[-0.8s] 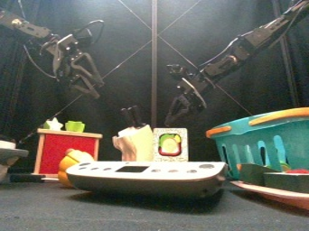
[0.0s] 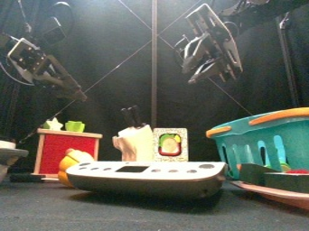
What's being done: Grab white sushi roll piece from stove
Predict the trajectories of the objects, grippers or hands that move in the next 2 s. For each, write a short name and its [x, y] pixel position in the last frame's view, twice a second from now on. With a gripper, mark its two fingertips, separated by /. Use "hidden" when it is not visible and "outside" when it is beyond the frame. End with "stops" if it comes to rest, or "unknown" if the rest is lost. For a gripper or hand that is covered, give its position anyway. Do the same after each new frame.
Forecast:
left gripper: [84, 101]/[86, 98] [78, 102]/[80, 99] [72, 102]/[74, 99] stops
right gripper: [183, 72]/[190, 82] [169, 100]/[190, 111] [154, 128]/[190, 139] [152, 140]/[190, 149] [151, 146]/[190, 155]

